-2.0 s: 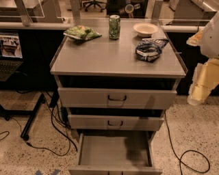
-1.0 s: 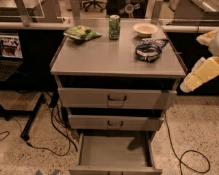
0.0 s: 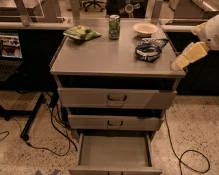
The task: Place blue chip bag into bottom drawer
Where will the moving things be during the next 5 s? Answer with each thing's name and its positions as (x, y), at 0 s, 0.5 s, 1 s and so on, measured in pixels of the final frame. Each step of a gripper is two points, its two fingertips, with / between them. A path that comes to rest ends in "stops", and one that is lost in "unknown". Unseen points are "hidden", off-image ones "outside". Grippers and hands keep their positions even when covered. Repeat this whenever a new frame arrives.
blue chip bag: (151, 49) (151, 49) (151, 49) (151, 49) (151, 49) (151, 49) (151, 49) (151, 49) (149, 49) (147, 49) (145, 49)
robot gripper: (173, 67)/(178, 59) (173, 67)/(177, 59) (163, 62)/(168, 54) (151, 55)/(156, 47) (146, 56)/(149, 48) (144, 59)/(146, 49) (144, 62)/(145, 51) (138, 62)/(140, 51) (138, 59)/(139, 51) (140, 56)/(140, 52) (141, 54)/(141, 52)

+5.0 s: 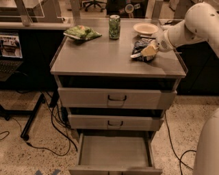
blue chip bag: (145, 49) (146, 50) (150, 56) (154, 63) (158, 69) (157, 69) (155, 78) (150, 90) (140, 111) (137, 119) (134, 123)
robot gripper: (141, 54)/(141, 52) (143, 52)/(143, 50) (149, 56)/(149, 53) (155, 62)/(156, 59) (162, 70)/(163, 66) (160, 70)/(162, 66) (156, 79)/(158, 75) (148, 97)/(150, 94) (140, 114)/(142, 111) (137, 120)/(139, 117) (134, 124)/(136, 121)

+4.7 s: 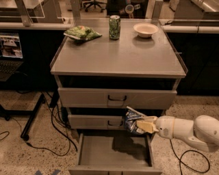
blue chip bag: (136, 122) (134, 124) (131, 126) (129, 129) (128, 132) (128, 135) (128, 138) (127, 142) (125, 144) stops
robot gripper: (136, 123)/(138, 120) (134, 125)/(135, 122) (131, 128)/(133, 125) (129, 131)/(131, 128) (128, 136)/(130, 133) (126, 141)/(128, 138) (126, 145)/(128, 143) (126, 146)/(127, 145) (124, 145)/(126, 143) stops

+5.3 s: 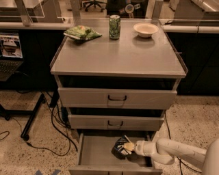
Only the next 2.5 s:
blue chip bag: (124, 146) (122, 147) (122, 148) (122, 148) (122, 148) (122, 152)
robot gripper: (123, 146)/(125, 144) (122, 147)/(124, 145) (122, 147)/(123, 146) (122, 147)/(123, 146) (123, 147)/(124, 146) (118, 145)/(121, 148)

